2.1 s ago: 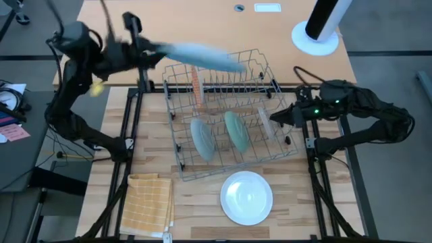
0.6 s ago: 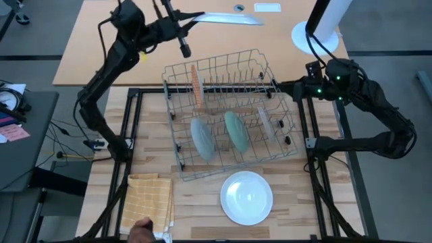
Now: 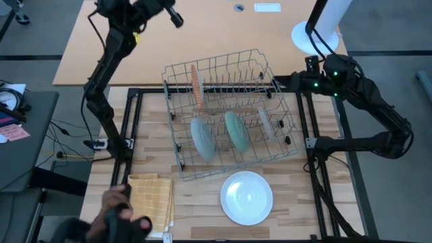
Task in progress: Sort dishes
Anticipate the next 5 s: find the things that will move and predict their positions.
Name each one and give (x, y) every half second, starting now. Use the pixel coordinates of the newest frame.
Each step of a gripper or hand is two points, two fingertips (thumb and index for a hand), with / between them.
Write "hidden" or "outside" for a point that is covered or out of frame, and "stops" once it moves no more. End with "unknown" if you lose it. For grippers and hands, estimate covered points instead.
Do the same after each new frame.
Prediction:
light blue plate: hidden (208, 17) (212, 34) (217, 52) (221, 70) (224, 74) (226, 78) (228, 82) stops
left gripper: outside (192, 8)/(186, 14) (201, 27)/(196, 32) (211, 45)/(207, 49) (220, 64)/(217, 67) (223, 69)/(219, 71) (225, 74)/(221, 76) (227, 78)/(223, 80) (226, 77)/(222, 80) (225, 76)/(221, 79) (225, 74)/(220, 78)
right gripper: (273, 77)/(274, 80) (261, 82)/(262, 84) (263, 86)/(263, 88) (264, 90)/(265, 92) (266, 94)/(267, 96) stops
human hand: (145, 223)/(124, 187) (153, 199)/(126, 182) (169, 205)/(144, 186) (185, 211)/(162, 191) (202, 217)/(180, 195) (208, 221)/(188, 197) (214, 225)/(196, 200) (221, 228)/(204, 202) (219, 222)/(202, 198) (218, 216)/(200, 193) (215, 212)/(193, 193)

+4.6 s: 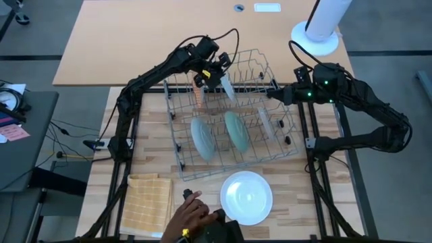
left gripper: (225, 76)/(221, 79) (225, 73)/(220, 78) (223, 66)/(215, 75) (210, 59)/(201, 72) (194, 62)/(189, 73) (198, 81)/(195, 87) (214, 123)/(209, 128) (221, 175)/(216, 180) (222, 197)/(217, 200) (223, 199)/(217, 200) (223, 201)/(217, 202)
right gripper: (267, 93)/(267, 95) (267, 93)/(267, 95) (267, 93)/(267, 95) (267, 93)/(267, 95) (265, 97)/(266, 99) (264, 106)/(265, 108) (276, 128)/(277, 130) (292, 149)/(294, 151) (296, 159)/(299, 160) (295, 165)/(298, 167) (296, 186)/(300, 188)
human hand: (217, 215)/(200, 192) (214, 211)/(192, 193) (203, 213)/(176, 199) (175, 228)/(146, 219) outside outside outside outside outside outside outside

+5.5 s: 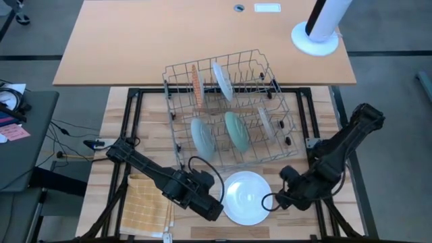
white deep plate: (246, 198) (246, 198) (245, 198) (242, 201) (240, 203) (239, 206) (241, 209) (243, 199) (250, 148) (267, 66) (269, 59)
left gripper: (221, 202)/(215, 203) (223, 202)/(216, 203) (224, 202)/(219, 203) (224, 203)/(218, 203) (224, 203)/(218, 204) (223, 204)/(217, 205) (221, 205)/(215, 205) (213, 184)/(207, 186) (200, 139)/(195, 142) (189, 98)/(185, 102) (188, 90)/(184, 93)
right gripper: (275, 196)/(281, 199) (271, 200)/(277, 203) (259, 204)/(266, 207) (257, 201)/(263, 204) (255, 198)/(260, 201) (255, 197)/(259, 200) (258, 197)/(261, 199) (262, 186)/(265, 188) (272, 143)/(275, 145) (293, 75)/(296, 78) (296, 65)/(298, 68)

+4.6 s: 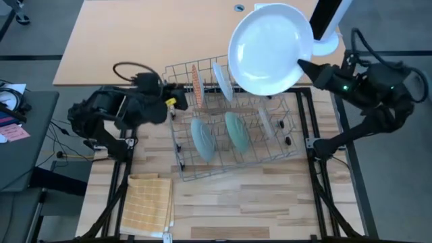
white deep plate: (271, 49) (268, 61) (266, 73) (263, 84) (260, 92) (265, 76) (300, 98) (335, 121) (371, 144) (395, 125) (373, 91)
right gripper: (298, 61)/(300, 64) (296, 65)/(298, 69) (294, 70)/(297, 73) (292, 75)/(295, 78) (286, 79)/(289, 82) (294, 60)/(297, 63) (315, 66)/(319, 69) (337, 72)/(341, 74) (359, 78)/(363, 80) (339, 84)/(343, 85) (314, 74)/(318, 75)

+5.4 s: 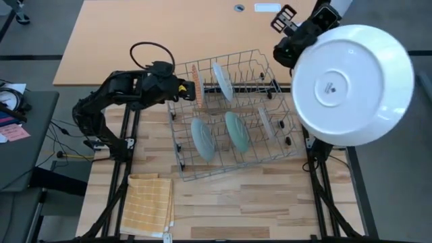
white deep plate: (352, 86) (369, 93) (342, 90) (315, 87) (288, 84) (295, 91) (299, 97) (293, 96) (279, 97) (271, 100) (268, 99)
left gripper: (194, 87)/(190, 90) (198, 88)/(194, 91) (199, 86)/(195, 90) (199, 85)/(195, 88) (200, 83)/(196, 86) (218, 85)/(213, 89) (235, 89)/(230, 92) (250, 88)/(244, 90) (249, 82)/(245, 88) (249, 85)/(245, 90) (255, 95)/(251, 96)
right gripper: (300, 68)/(304, 70) (311, 72)/(315, 73) (311, 68)/(315, 70) (311, 65)/(315, 67) (312, 61)/(315, 64) (315, 70)/(319, 73) (317, 77)/(320, 80) (313, 77)/(317, 79) (299, 75)/(302, 78) (289, 78)/(292, 80) (287, 77)/(290, 78)

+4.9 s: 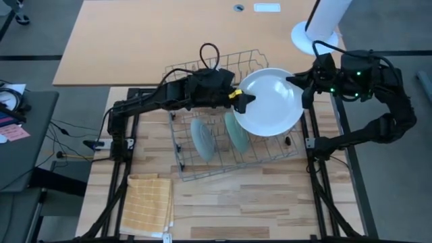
white deep plate: (269, 102) (263, 89) (258, 76) (252, 59) (247, 42) (252, 41) (256, 45) (257, 48) (258, 51) (259, 54) (260, 58)
left gripper: (256, 98)/(252, 99) (250, 83)/(247, 84) (245, 67)/(241, 69) (237, 48)/(237, 52) (229, 28)/(233, 35) (234, 26)/(240, 33) (238, 30)/(245, 37) (239, 31)/(247, 39) (229, 38)/(234, 46) (212, 49)/(211, 56) (195, 60)/(187, 67)
right gripper: (286, 78)/(289, 80) (291, 70)/(296, 69) (297, 62)/(304, 58) (289, 58)/(297, 51) (278, 54)/(286, 45) (277, 50)/(286, 40) (277, 47)/(285, 38) (277, 46)/(284, 40) (273, 50)/(279, 45) (266, 56)/(272, 52) (260, 62)/(264, 59)
human hand: outside outside outside outside (223, 225)/(188, 211) (234, 211)/(200, 203) (242, 217)/(209, 208) (239, 214)/(213, 213) outside outside outside

